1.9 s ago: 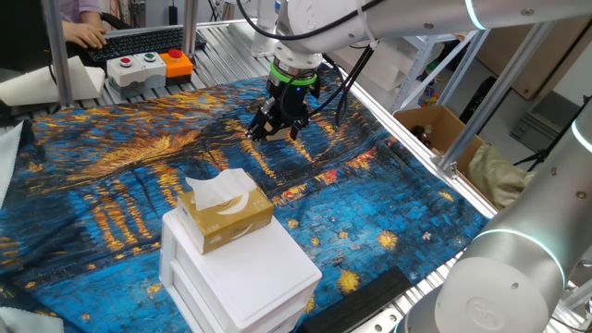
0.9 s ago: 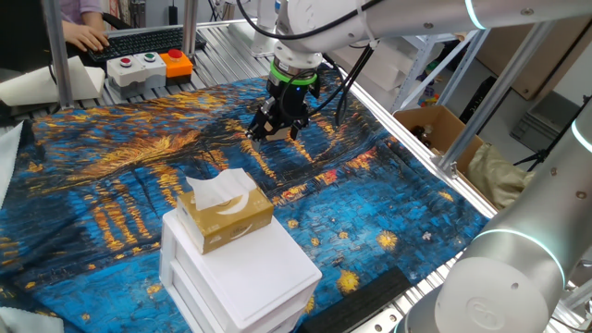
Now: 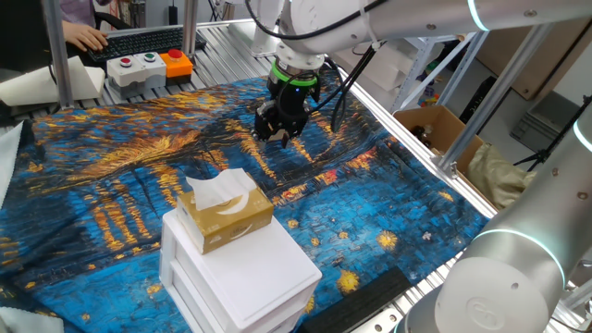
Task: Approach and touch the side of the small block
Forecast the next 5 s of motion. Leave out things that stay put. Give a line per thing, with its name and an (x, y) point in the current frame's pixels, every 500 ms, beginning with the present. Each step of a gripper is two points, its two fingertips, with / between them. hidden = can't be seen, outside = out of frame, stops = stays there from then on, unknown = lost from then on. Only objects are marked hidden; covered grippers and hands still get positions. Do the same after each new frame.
gripper: (258, 148)/(286, 145) (267, 149)/(275, 149) (266, 150)/(274, 151) (266, 152)/(267, 152) (262, 141)/(262, 141) (255, 131)/(255, 131) (253, 123)/(253, 123) stops

